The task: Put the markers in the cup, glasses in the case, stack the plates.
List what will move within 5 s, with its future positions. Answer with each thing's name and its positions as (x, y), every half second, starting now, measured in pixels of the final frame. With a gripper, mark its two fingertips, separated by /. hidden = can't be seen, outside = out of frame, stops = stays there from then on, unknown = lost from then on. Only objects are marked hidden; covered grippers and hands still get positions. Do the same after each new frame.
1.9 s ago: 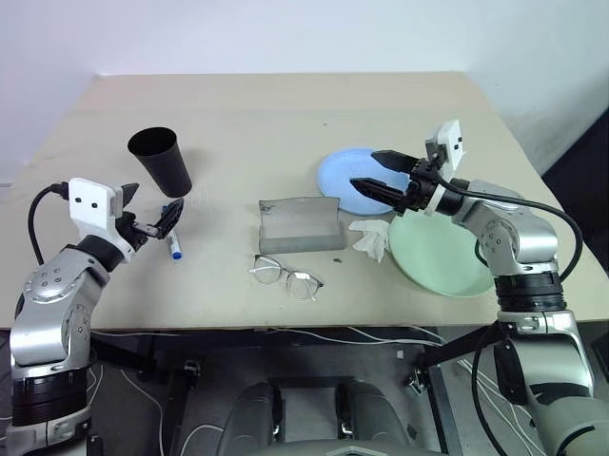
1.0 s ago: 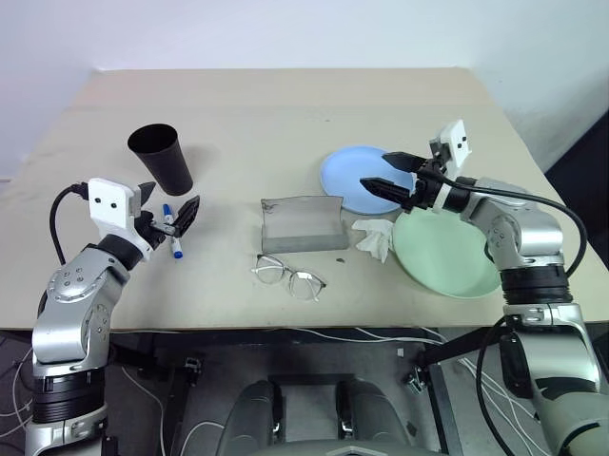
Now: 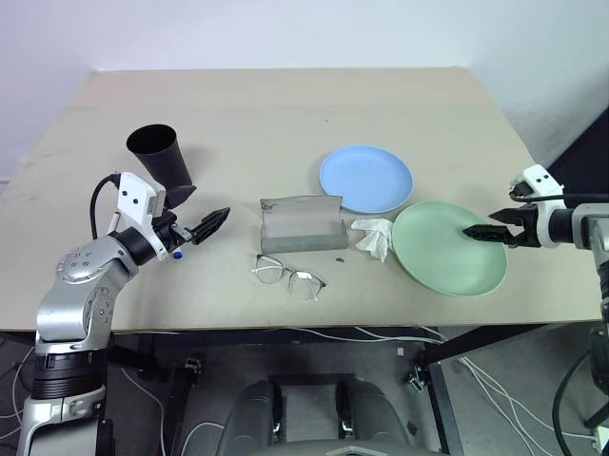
green plate: (448, 248) (448, 248) (451, 223) (410, 185) (374, 162) (368, 175) stops
crumpled white tissue: (379, 237) (379, 237) (379, 237) (379, 237) (379, 237) (379, 237) (379, 237) (379, 237) (376, 231) (372, 228) (376, 166)
left gripper: (197, 187)/(230, 208) (195, 187)/(229, 208) (195, 183)/(229, 204) (190, 185)/(226, 205) (184, 188)/(221, 207) (181, 188)/(219, 207) (180, 181)/(217, 199) (178, 176)/(215, 195) (179, 175)/(217, 194) (177, 176)/(215, 195) (175, 181)/(213, 199)
right gripper: (462, 231)/(488, 216) (474, 223)/(483, 219) (481, 186)/(493, 180) (448, 163)/(454, 157) (415, 151)/(418, 145) (398, 166)/(402, 161) (396, 152)/(415, 138) (381, 223)/(397, 205) (365, 241)/(387, 219) (369, 234)/(379, 224) (377, 172)/(384, 165)

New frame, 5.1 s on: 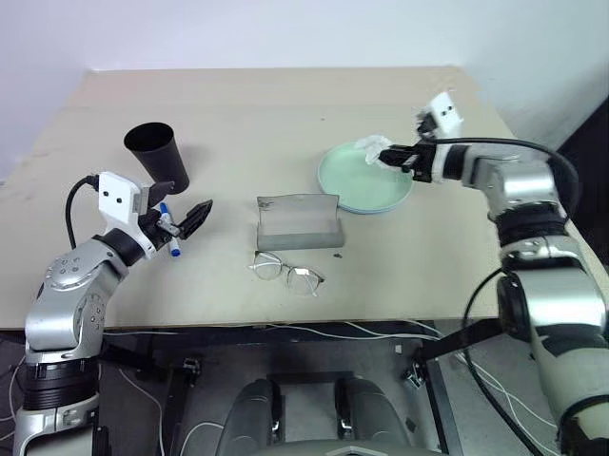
crumpled white tissue: (377, 151) (371, 171) (368, 174) (366, 176) (366, 176) (363, 175) stops
eyeglasses: (286, 274) (286, 274) (286, 274) (286, 274) (286, 274) (283, 275) (285, 265) (293, 232) (292, 226) (289, 219) (293, 234)
left gripper: (175, 182)/(212, 199) (197, 210)/(231, 229) (202, 221)/(230, 251) (206, 228)/(229, 265) (211, 225)/(234, 262) (214, 225)/(239, 261) (214, 227)/(240, 263) (212, 233)/(238, 267) (209, 240)/(237, 274) stops
right gripper: (379, 157)/(386, 150) (364, 173)/(383, 162) (347, 195)/(357, 181) (316, 239)/(321, 226) (282, 275)/(287, 267) (273, 277)/(278, 273) (285, 262)/(288, 257) (295, 228)/(296, 222) (292, 225)/(292, 218) (287, 222)/(288, 216) (297, 237)/(295, 223)

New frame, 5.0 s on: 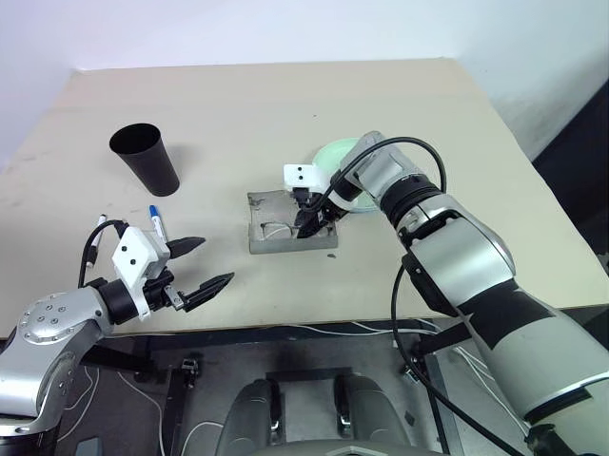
gray glasses case: (292, 222) (293, 228) (293, 228) (292, 231) (296, 252) (290, 269) stops
left gripper: (206, 239)/(235, 273) (207, 235)/(235, 269) (207, 229)/(236, 262) (196, 219)/(226, 250) (175, 210)/(210, 237) (164, 201)/(203, 223) (159, 201)/(197, 221) (177, 218)/(210, 244) (196, 235)/(222, 267) stops
right gripper: (297, 237)/(295, 223) (281, 225)/(284, 196) (283, 159)/(290, 153) (294, 198)/(300, 192) (286, 233)/(291, 226) (281, 226)/(286, 221) (282, 255)/(286, 249) (281, 262)/(285, 256) (281, 269)/(285, 263) (280, 264)/(284, 258) (280, 259)/(284, 254)

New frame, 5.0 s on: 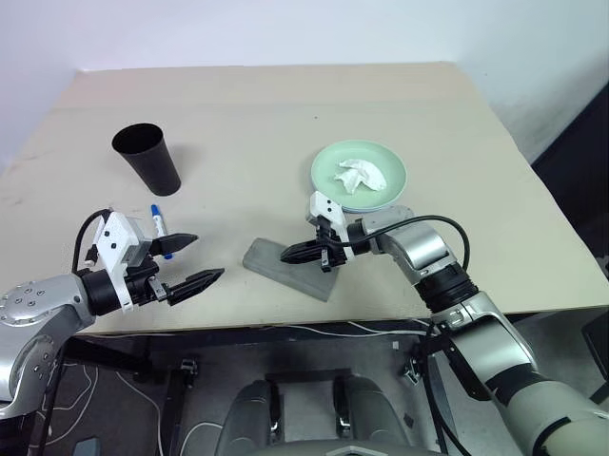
black-capped marker: (96, 240) hidden (96, 240) (96, 240) (94, 240) (93, 240) (93, 240) (93, 240) (65, 180) (30, 106) (23, 44)
left gripper: (199, 237)/(225, 269) (173, 213)/(207, 237) (116, 212)/(160, 225) (49, 210)/(105, 213) (33, 219)/(88, 222) (55, 232)/(107, 236) (70, 239)/(115, 244) (72, 241)/(115, 245) (58, 189)/(81, 190) (29, 120)/(45, 119) (22, 63)/(37, 63)
right gripper: (280, 259)/(284, 254) (282, 213)/(284, 207) (284, 212)/(287, 199) (274, 201)/(286, 174) (284, 186)/(303, 165) (288, 183)/(308, 163) (289, 180)/(311, 162) (289, 178)/(312, 162) (291, 176)/(313, 159) (292, 173)/(312, 154) (293, 169)/(310, 146)

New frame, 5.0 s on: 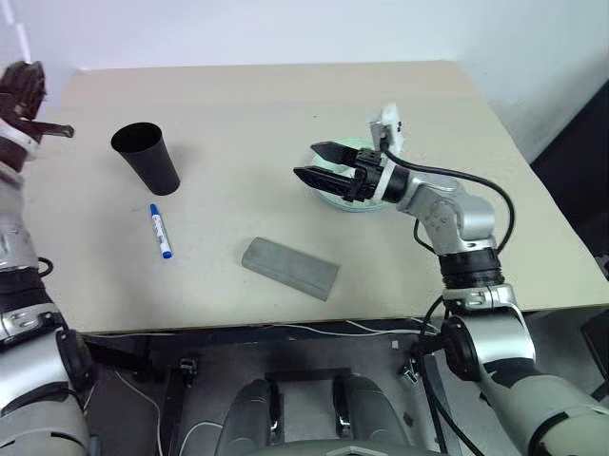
black-capped marker: (23, 44) (65, 51) (83, 63) (96, 66) (116, 82) (119, 89) (145, 131) (157, 156) (159, 160) stops
blue-capped marker: (161, 231) (164, 228) (164, 228) (164, 228) (164, 228) (164, 228) (164, 228) (164, 228) (169, 226) (172, 225) hidden
left gripper: (22, 63)/(37, 63) (62, 65)/(76, 65) (80, 74)/(92, 73) (93, 78)/(106, 77) (111, 92)/(125, 91) (114, 100)/(128, 99) (104, 100)/(140, 104) (82, 97)/(136, 103) (87, 148)/(143, 152) (97, 195)/(152, 196) (149, 216)/(196, 217)
right gripper: (293, 169)/(310, 146) (293, 171)/(314, 142) (292, 177)/(313, 147) (294, 181)/(315, 151) (296, 183)/(317, 151) (300, 183)/(321, 151) (300, 184)/(321, 151) (300, 184)/(320, 151) (299, 183)/(318, 149) (299, 182)/(316, 149) (304, 185)/(322, 152)

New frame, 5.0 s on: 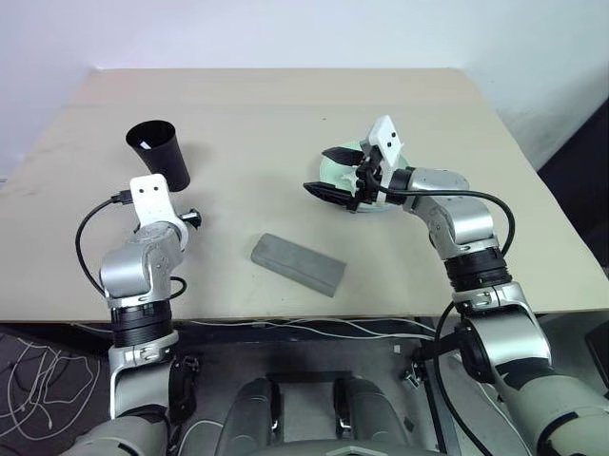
blue-capped marker: hidden hidden hidden hidden hidden (133, 73) (131, 87) (147, 120) (170, 152) stops
left gripper: (149, 216)/(196, 217) (157, 219)/(193, 221) (139, 226)/(157, 226) (106, 195)/(118, 195) (116, 147)/(129, 146) (125, 98)/(140, 97) (125, 101)/(140, 100) (118, 111)/(147, 110) (105, 116)/(155, 125) (134, 155)/(178, 180) (182, 203)/(214, 233)
right gripper: (304, 185)/(322, 152) (305, 185)/(324, 153) (304, 185)/(324, 154) (304, 186)/(325, 154) (305, 186)/(325, 155) (305, 187)/(325, 156) (309, 187)/(329, 155) (311, 186)/(332, 154) (320, 187)/(340, 155) (337, 195)/(357, 165) (344, 206)/(363, 178)

